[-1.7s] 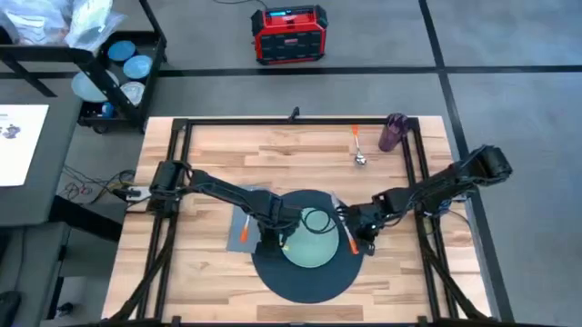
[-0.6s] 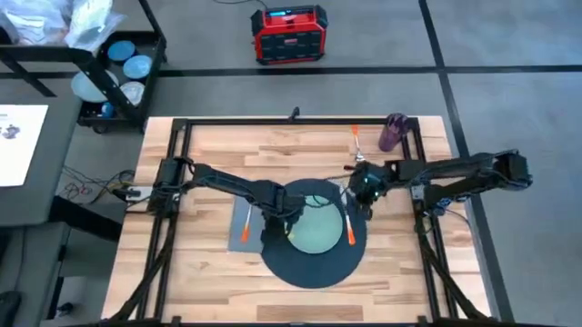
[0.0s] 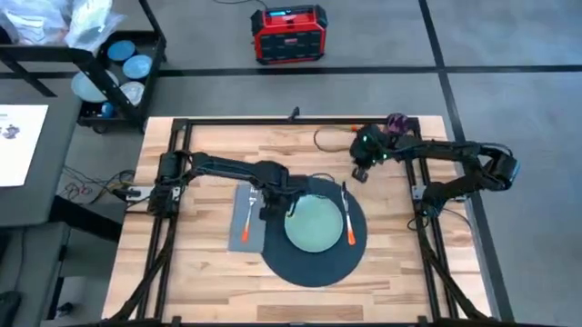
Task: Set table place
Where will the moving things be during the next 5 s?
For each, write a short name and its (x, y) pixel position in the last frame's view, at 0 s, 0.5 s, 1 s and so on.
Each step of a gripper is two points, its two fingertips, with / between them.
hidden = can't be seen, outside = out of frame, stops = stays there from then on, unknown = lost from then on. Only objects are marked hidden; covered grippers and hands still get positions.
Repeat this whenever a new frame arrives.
orange-handled spoon: (357, 146) (357, 147) (356, 147) (360, 146) (364, 146) (364, 148) (365, 155) stops
purple cup: (393, 133) (395, 133) (397, 133) (398, 134) (400, 138) (400, 138) (400, 139) (402, 141) stops
left gripper: (272, 215)/(291, 215) (272, 204)/(293, 204) (272, 193)/(296, 193) (272, 189)/(297, 189) stops
right gripper: (350, 171)/(366, 175) (350, 160)/(365, 166) (349, 150)/(363, 156) (355, 145)/(365, 150) (358, 145)/(367, 151) (358, 148)/(366, 153) (361, 154)/(367, 157) (365, 157)/(371, 159) (363, 159)/(371, 161) stops

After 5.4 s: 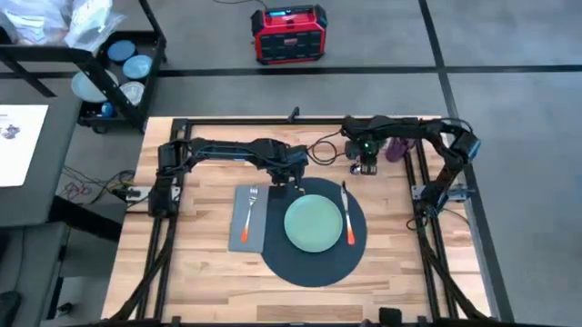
orange-handled spoon: (366, 155) (362, 154) hidden (350, 152) (350, 152) (350, 152) (350, 152) (349, 155) (347, 158) (345, 162) (344, 164)
left gripper: (276, 191)/(300, 191) (276, 191)/(300, 191) (276, 193)/(300, 193) (276, 193)/(300, 193) (277, 193)/(301, 193) (277, 193)/(301, 193) (277, 193)/(301, 193) (276, 196)/(299, 197) (275, 199)/(298, 200) stops
right gripper: (358, 156)/(371, 158) (358, 155)/(366, 156) (350, 170)/(359, 170) (342, 163)/(356, 163) (344, 153)/(360, 153) (343, 155)/(355, 154) (345, 156)/(351, 155) (343, 157)/(348, 158) (341, 158)/(346, 160) (340, 160)/(344, 163) (342, 165)/(347, 166)

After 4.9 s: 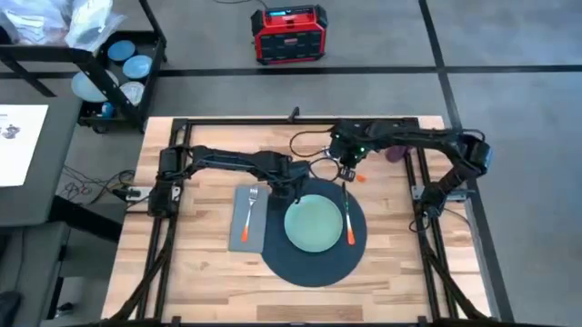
orange-handled spoon: (344, 164) (344, 164) (343, 164) (346, 166) (349, 167) (357, 188) (351, 198) (352, 206) (354, 214) (355, 219) (360, 217)
right gripper: (342, 164)/(346, 167) (341, 166)/(349, 163) (339, 165)/(346, 164) (341, 165)/(346, 165) (344, 165)/(347, 166) (353, 186)/(356, 186) (349, 199)/(353, 198) (350, 206)/(354, 205) (352, 213)/(355, 212) (354, 218)/(357, 217) (358, 216)/(361, 215)

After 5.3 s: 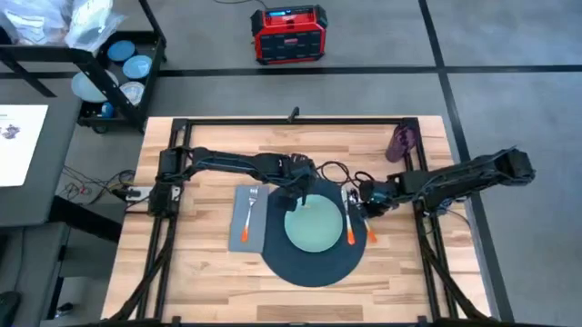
orange-handled spoon: (362, 215) (352, 219) (350, 220) (351, 221) (351, 221) (351, 222) (356, 222) (361, 223) (366, 224) (371, 226) (374, 226)
right gripper: (360, 215)/(364, 214) (350, 217)/(354, 217) (354, 221)/(359, 218) (359, 226)/(366, 220) (355, 236)/(362, 230) (352, 233)/(359, 229) (355, 233)/(360, 231) (357, 233)/(361, 232) (361, 231)/(365, 232) (368, 228)/(372, 229) (373, 224)/(377, 225)

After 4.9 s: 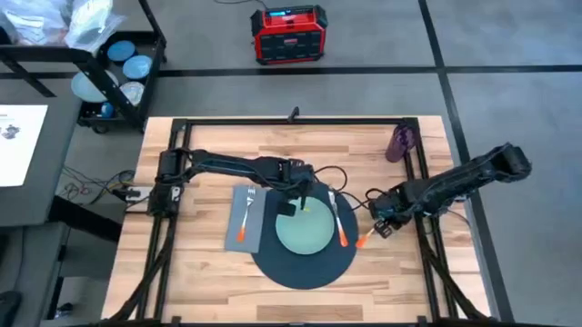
orange-handled spoon: (375, 228) (371, 220) (367, 211) (364, 204) (364, 204) (368, 204) (355, 211) (341, 214) (335, 215) (338, 216) (344, 217)
left gripper: (280, 206)/(302, 210) (281, 206)/(303, 210) (281, 206)/(303, 210) (282, 206)/(304, 210) (282, 206)/(304, 210) (281, 207)/(303, 211) (280, 208)/(302, 212) (280, 215)/(301, 218) (280, 219)/(300, 223) stops
right gripper: (374, 225)/(378, 226) (369, 218)/(373, 218) (365, 210)/(369, 210) (361, 204)/(365, 203) (359, 204)/(366, 202) (362, 201)/(366, 200) (353, 210)/(356, 209) (339, 212)/(342, 211) (333, 214)/(337, 213) (336, 216)/(340, 215) (342, 217)/(346, 216)

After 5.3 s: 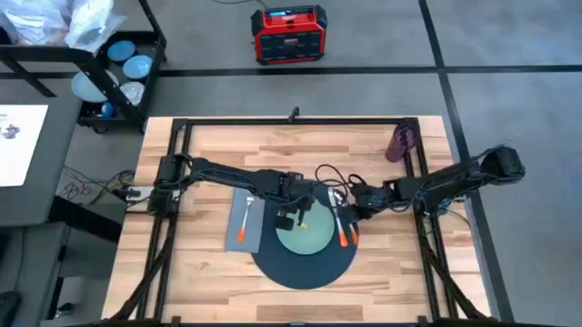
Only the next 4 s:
purple cup: (400, 144) (400, 144) (400, 144) (400, 144) hidden hidden hidden hidden (377, 180)
right gripper: (346, 217)/(349, 216) (344, 218)/(350, 217) (350, 208)/(360, 208) (370, 178)/(384, 186) (387, 147)/(406, 157) (387, 145)/(406, 154) (386, 145)/(403, 153) (377, 166)/(394, 174) (369, 182)/(386, 190)

